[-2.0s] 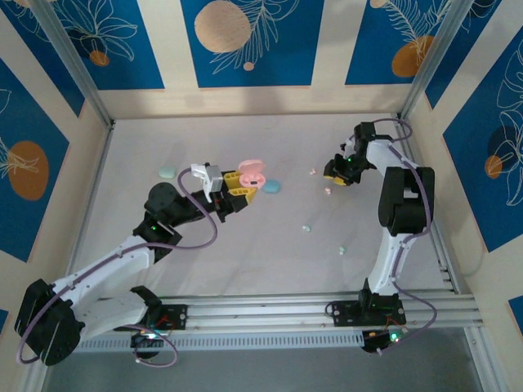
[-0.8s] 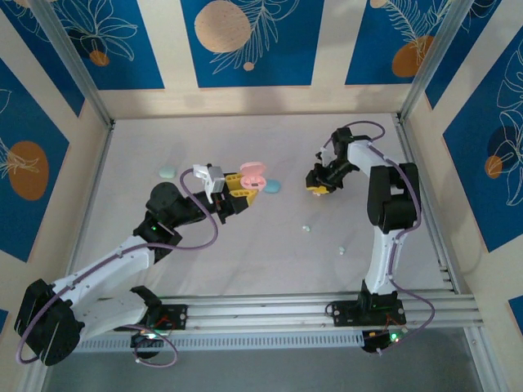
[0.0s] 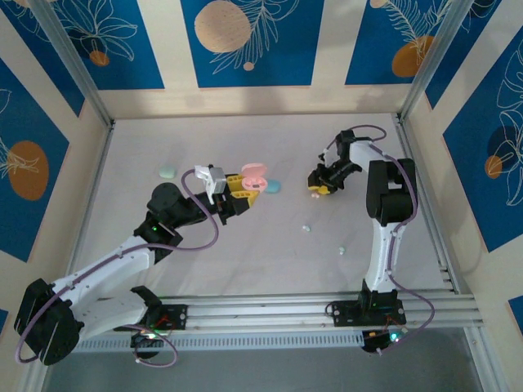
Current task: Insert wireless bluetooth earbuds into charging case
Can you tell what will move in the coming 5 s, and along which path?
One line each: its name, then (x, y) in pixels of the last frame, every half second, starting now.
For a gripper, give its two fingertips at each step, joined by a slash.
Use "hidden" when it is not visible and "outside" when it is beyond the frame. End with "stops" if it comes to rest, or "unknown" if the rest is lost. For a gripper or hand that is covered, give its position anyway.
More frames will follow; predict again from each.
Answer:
pink charging case: (254, 177) (255, 178) (255, 179) (255, 179) (255, 179) (255, 180) (249, 175) (243, 172) stops
pink earbud: (315, 195) (305, 204) (306, 205) (306, 205) (303, 204) (300, 204) (294, 203) (287, 205) (281, 208) (278, 209) (275, 211)
robot's left gripper: (252, 182)/(256, 190) (253, 182)/(257, 191) (253, 183)/(257, 191) (253, 183)/(257, 191) (253, 183)/(257, 191) (252, 184)/(257, 191) (251, 182)/(255, 190) (240, 176)/(245, 184) stops
robot's right gripper: (313, 189)/(321, 191) (307, 204)/(315, 206) (310, 198)/(317, 201) (310, 200)/(316, 203) (309, 200)/(315, 203) (304, 198)/(309, 200) (298, 196)/(302, 196) (290, 196)/(295, 195) (280, 204)/(287, 201) (277, 204)/(283, 204) (276, 207)/(283, 207)

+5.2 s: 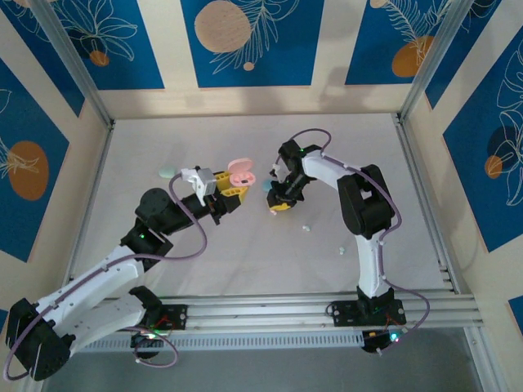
pink charging case: (241, 172) (241, 172) (240, 172) (238, 171) (237, 171) (237, 170) (239, 171) (243, 174) (248, 176) (253, 176) (255, 175)
pink earbud: (273, 212) (271, 214) (270, 215) (271, 215) (272, 215) (273, 204) (276, 183) (279, 174) (279, 169) (274, 172) (269, 177)
robot's left gripper: (239, 177)/(245, 185) (239, 177)/(245, 185) (237, 177)/(243, 185) (235, 176)/(241, 184) (235, 176)/(241, 184) (234, 176)/(240, 183) (233, 175)/(240, 183) (235, 178)/(241, 186) (246, 180)/(252, 188) (250, 180)/(255, 188) (253, 179)/(258, 187)
robot's right gripper: (275, 206)/(280, 206) (271, 209)/(279, 208) (268, 207)/(276, 203) (270, 209)/(276, 205) (271, 211)/(277, 208) (270, 208)/(275, 207) (269, 181)/(272, 183) (269, 171)/(271, 174) (280, 157)/(281, 159) (273, 159)/(274, 161) (265, 165)/(267, 167)

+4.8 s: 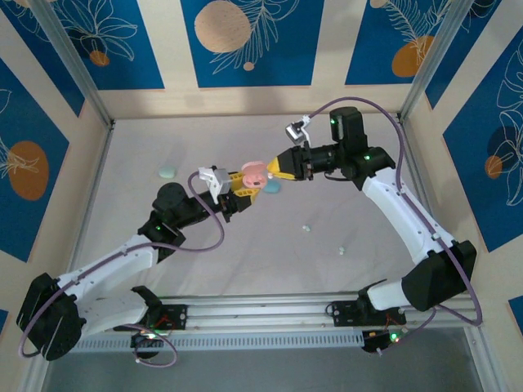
pink earbud: (270, 176) (266, 178) (264, 179) (263, 178) (263, 178) (264, 178) (263, 178) (262, 177) (259, 176) (254, 176) (250, 177)
robot's right gripper: (268, 163)/(269, 165) (263, 168)/(264, 169) (263, 167)/(265, 168) (262, 168)/(266, 169) (263, 167)/(268, 167) (265, 165)/(270, 166) (266, 165)/(270, 166) (263, 164)/(270, 164) (279, 153)/(287, 154) (324, 148)/(332, 153) (321, 163)/(328, 168)

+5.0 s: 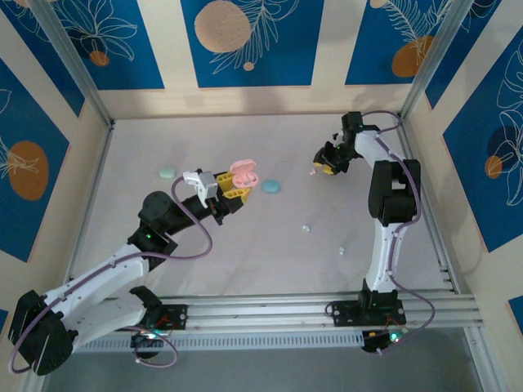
pink charging case: (244, 174) (244, 175) (244, 175) (244, 175) (245, 175) (247, 176) (251, 177) (255, 178) (256, 178) (257, 179) hidden
pink earbud: (313, 171) (313, 171) (312, 171) (309, 171) (306, 172) (296, 173) (275, 176) (254, 179) hidden hidden hidden
robot's left gripper: (242, 178)/(247, 186) (242, 179)/(248, 187) (242, 179)/(248, 187) (242, 179)/(248, 187) (242, 179)/(248, 187) (242, 180)/(248, 189) (250, 180)/(255, 188) stops
robot's right gripper: (321, 164)/(328, 168) (319, 167)/(326, 172) (314, 167)/(321, 171) (312, 168)/(318, 171) (310, 169)/(313, 170) (307, 158)/(311, 159) (290, 158)/(294, 158) (263, 172)/(268, 171) (255, 172)/(260, 171) (254, 174)/(259, 173) (253, 176)/(262, 175)

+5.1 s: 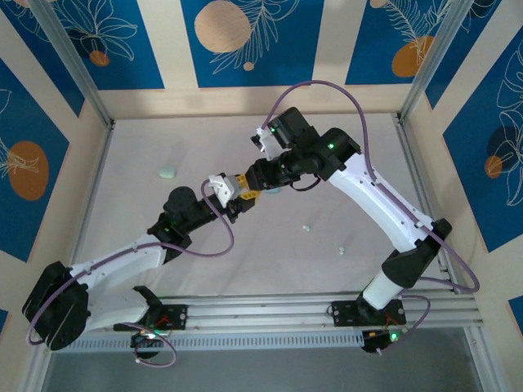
pink charging case: hidden (257, 177) (257, 176) (258, 175) (259, 174) (271, 179) (283, 184) (295, 189) (296, 190) (290, 189) (291, 189)
robot's left gripper: (253, 180)/(259, 188) (253, 180)/(259, 188) (255, 182)/(261, 190) (254, 174)/(260, 183) (257, 171)/(263, 180) (255, 170)/(267, 189) (232, 168)/(251, 185) (216, 174)/(238, 185) (204, 173)/(228, 181) (200, 175)/(224, 181) (190, 175)/(214, 177)
robot's right gripper: (252, 176)/(262, 174) (270, 154)/(281, 152) (258, 150)/(270, 152) (261, 167)/(271, 172) (258, 168)/(261, 173) (267, 162)/(269, 166) (299, 171)/(302, 175) (299, 184)/(303, 188) (300, 188)/(304, 191) (292, 185)/(298, 189) (296, 184)/(308, 190)

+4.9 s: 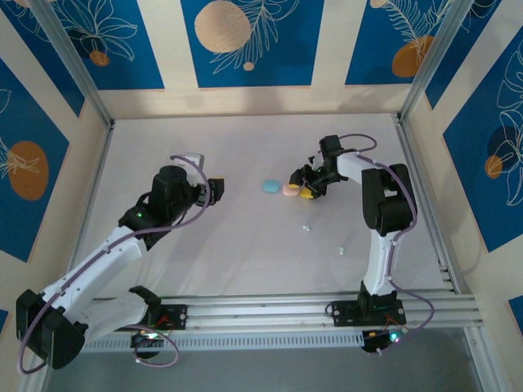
mint green charging case: hidden hidden hidden (167, 172) (167, 172) hidden hidden hidden hidden (167, 187) (171, 190)
robot's left gripper: (193, 175)/(217, 179) (175, 178)/(199, 176) (155, 180)/(175, 171) (158, 176)/(174, 164) (159, 180)/(172, 167) (161, 180)/(171, 170) (163, 185)/(171, 177) (191, 219)/(202, 210) (161, 193)/(179, 179) (157, 190)/(174, 180) (158, 188)/(171, 180)
robot's right gripper: (295, 185)/(305, 192) (299, 171)/(313, 177) (298, 174)/(313, 179) (292, 179)/(307, 184) (290, 180)/(306, 185) (289, 183)/(305, 188) (289, 183)/(305, 189) (296, 184)/(311, 190) stops

